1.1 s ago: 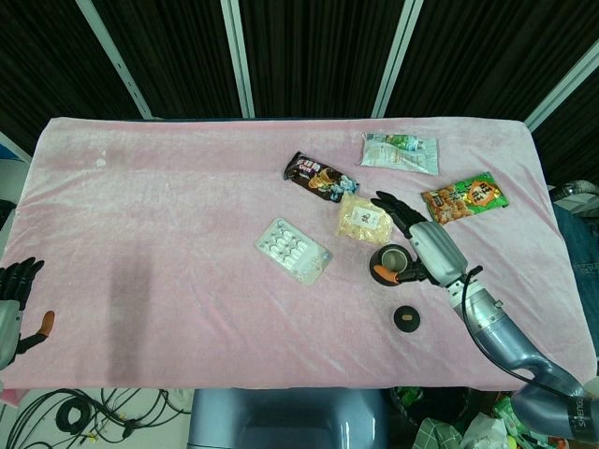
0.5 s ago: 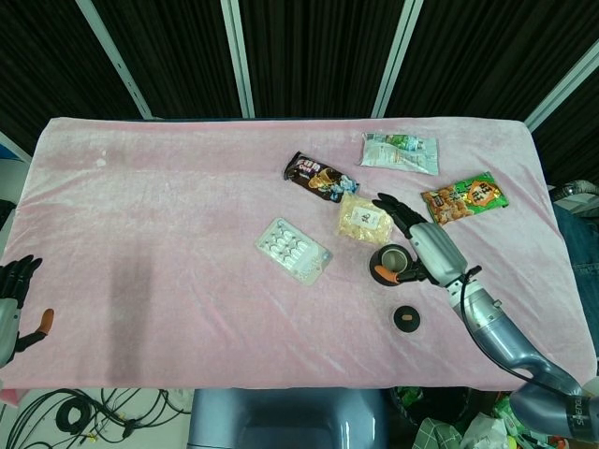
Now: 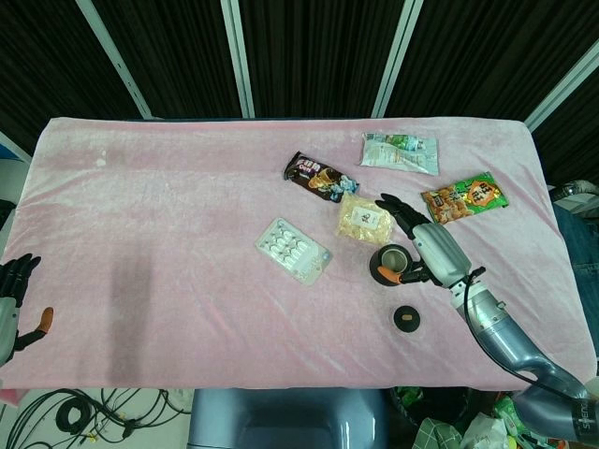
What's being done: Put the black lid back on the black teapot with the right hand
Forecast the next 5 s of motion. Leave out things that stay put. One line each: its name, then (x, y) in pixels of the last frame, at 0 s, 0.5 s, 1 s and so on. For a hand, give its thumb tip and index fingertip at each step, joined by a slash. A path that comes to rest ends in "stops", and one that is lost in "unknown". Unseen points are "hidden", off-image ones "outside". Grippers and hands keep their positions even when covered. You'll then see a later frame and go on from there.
black teapot lid: (406, 319) (406, 319) (406, 319) (406, 319) (406, 319) (406, 319) (406, 319) (404, 317) (406, 305) (406, 281) (399, 258)
right robot hand: (379, 268)/(376, 201) (397, 287)/(393, 226) (415, 318)/(410, 272) (411, 328)/(409, 298) (406, 324)/(406, 307) (405, 322)/(406, 312) (405, 321)/(406, 313) (404, 319)/(404, 311) (407, 308)/(407, 300) (406, 285)/(406, 276) (398, 261)/(398, 253)

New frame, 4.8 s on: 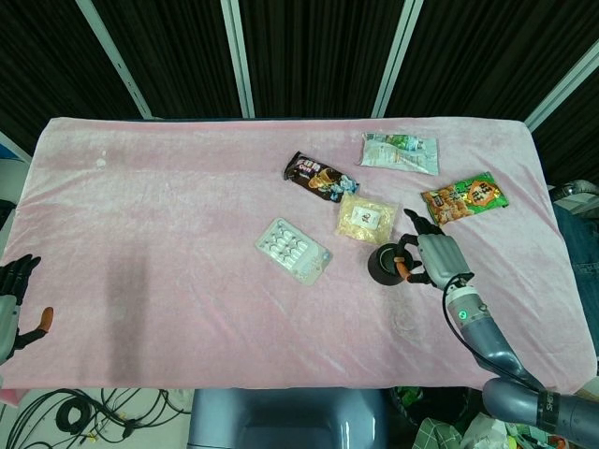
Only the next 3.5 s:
right robot hand: (399, 264)/(399, 255) (396, 257)/(396, 248) (396, 257)/(396, 249) (394, 259)/(394, 251) (392, 261)/(393, 252) (391, 262)/(392, 253) (391, 265)/(392, 210) (437, 265)/(446, 201)

